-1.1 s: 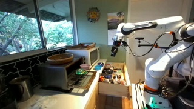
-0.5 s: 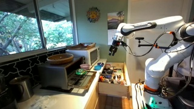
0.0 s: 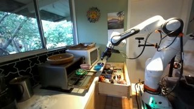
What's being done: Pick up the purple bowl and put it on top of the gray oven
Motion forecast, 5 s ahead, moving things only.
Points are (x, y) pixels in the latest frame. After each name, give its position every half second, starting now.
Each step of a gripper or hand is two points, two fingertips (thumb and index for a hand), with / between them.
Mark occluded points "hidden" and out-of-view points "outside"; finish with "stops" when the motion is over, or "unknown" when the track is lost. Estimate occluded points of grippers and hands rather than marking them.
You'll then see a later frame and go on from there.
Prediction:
purple bowl: (85, 67) (85, 67) (85, 67) (85, 67) (84, 67) (84, 67) (84, 67) (84, 67) (85, 65) (88, 57) (87, 47)
human hand: outside outside (183, 56)/(185, 59) (183, 57)/(185, 60) (183, 54)/(185, 57) (182, 55)/(185, 59) (182, 58)/(185, 61) (183, 59)/(185, 62) (179, 50)/(181, 54) (177, 43)/(177, 46) (185, 48)/(187, 52)
gripper: (106, 60)/(102, 60) (104, 61)/(99, 61) (97, 60)/(91, 59) (91, 63)/(87, 63) (89, 65)/(88, 65) (89, 61)/(86, 60) (90, 63)/(87, 62) (90, 66)/(88, 66) (89, 66)/(88, 66) (94, 58)/(94, 58) (90, 46)/(90, 46)

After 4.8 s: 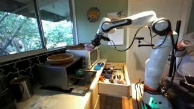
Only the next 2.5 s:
purple bowl: (89, 48) (84, 46) (80, 49) (77, 50) (75, 51) (72, 52)
human hand: (183, 44)/(184, 47) (189, 54)/(192, 58) (188, 56)/(191, 60) (187, 58)/(190, 61) (189, 58)/(191, 62) (190, 61)/(193, 64)
gripper: (94, 49)/(94, 49) (89, 47)/(89, 47) (86, 51)/(85, 51) (81, 52)/(81, 52) (80, 52)/(79, 52) (76, 53)/(76, 53)

